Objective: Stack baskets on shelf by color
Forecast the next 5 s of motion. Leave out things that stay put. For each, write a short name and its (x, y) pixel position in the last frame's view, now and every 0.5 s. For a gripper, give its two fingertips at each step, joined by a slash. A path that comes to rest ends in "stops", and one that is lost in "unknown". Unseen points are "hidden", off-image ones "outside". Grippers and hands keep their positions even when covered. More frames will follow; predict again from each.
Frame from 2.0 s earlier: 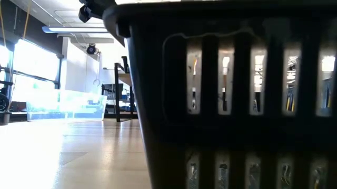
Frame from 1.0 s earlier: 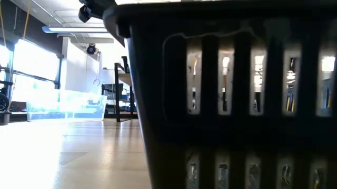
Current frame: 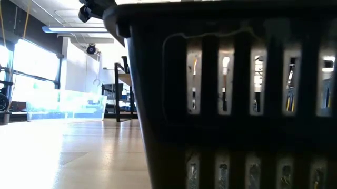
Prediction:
right gripper: (274, 81)/(292, 84) (267, 81)/(288, 86) (260, 82)/(279, 88) (253, 84)/(270, 89) (249, 82)/(264, 88) (247, 79)/(263, 84) (246, 73)/(263, 80) (245, 66)/(261, 75) outside outside outside

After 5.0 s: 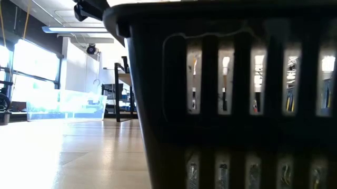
left gripper: (131, 38)/(145, 33) (131, 37)/(147, 33) (132, 40)/(148, 36) (131, 50)/(148, 47) (131, 57)/(147, 54) (129, 61)/(146, 58) (126, 64)/(143, 61) (126, 63)/(142, 60) (128, 58)/(144, 56) (131, 54)/(147, 51) (132, 52)/(147, 50)

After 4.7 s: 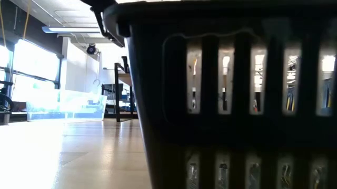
left gripper: (132, 53)/(147, 50) (132, 51)/(147, 50) (132, 50)/(147, 50) (131, 51)/(146, 51) (131, 54)/(143, 54) (130, 58)/(141, 58) (130, 59)/(135, 59) (129, 55)/(133, 55) (129, 55)/(137, 55) (130, 53)/(142, 53) (131, 43)/(145, 40)

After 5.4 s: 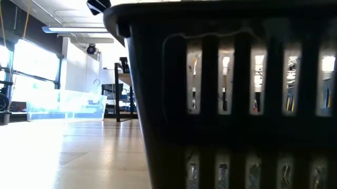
yellow slotted basket: (310, 102) (310, 102) (310, 102) (296, 96) (260, 79) hidden hidden hidden hidden hidden hidden
right gripper: outside outside (318, 83)/(330, 83) (306, 81)/(313, 81) (281, 66)/(286, 67) (253, 52)/(258, 54) (224, 39)/(228, 40) (208, 39)/(212, 40) (199, 43)/(203, 45) (194, 49)/(199, 50) (192, 53)/(196, 54)

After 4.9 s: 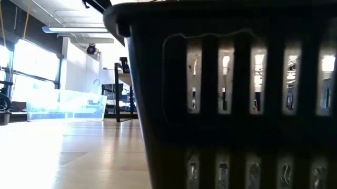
black slotted basket: (247, 102) (247, 102) (247, 102) (247, 102) (247, 102) (247, 102) (247, 102) (247, 102) (247, 102) (247, 102) (236, 99)
left gripper: (127, 30)/(141, 25) (127, 30)/(141, 25) (127, 30)/(141, 25) (127, 30)/(141, 25) (125, 31)/(138, 25) (118, 31)/(131, 25) (114, 31)/(127, 25) (112, 30)/(124, 24) (112, 30)/(124, 24) (112, 30)/(124, 24) (110, 28)/(122, 23)
right gripper: (192, 53)/(196, 54) (192, 55)/(196, 56) (190, 56)/(199, 57) (189, 54)/(203, 55) (192, 42)/(208, 44) outside outside outside outside outside (270, 83)/(285, 84)

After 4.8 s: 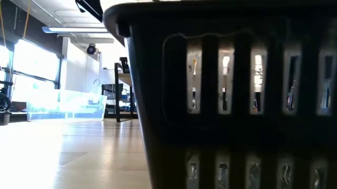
black slotted basket: (247, 102) (219, 95) (148, 75) (132, 62) (131, 58) (120, 52) (107, 41) (96, 21) (98, 14) (103, 12) (110, 14)
left gripper: (112, 30)/(124, 24) (106, 25)/(118, 21) outside outside (91, 5)/(103, 9) (87, 10)/(102, 13) (83, 13)/(99, 15) (73, 3)/(83, 4) (79, 2)/(86, 2) (86, 3)/(92, 3) (97, 5)/(102, 5)
right gripper: (290, 92)/(308, 92) (241, 70)/(251, 71) (176, 58)/(181, 60) (158, 53)/(162, 53) (155, 52)/(159, 51) (148, 49)/(151, 49) (140, 41)/(142, 43) (132, 22)/(134, 25) (133, 16)/(135, 19) (136, 12)/(142, 18) (136, 7)/(148, 18)

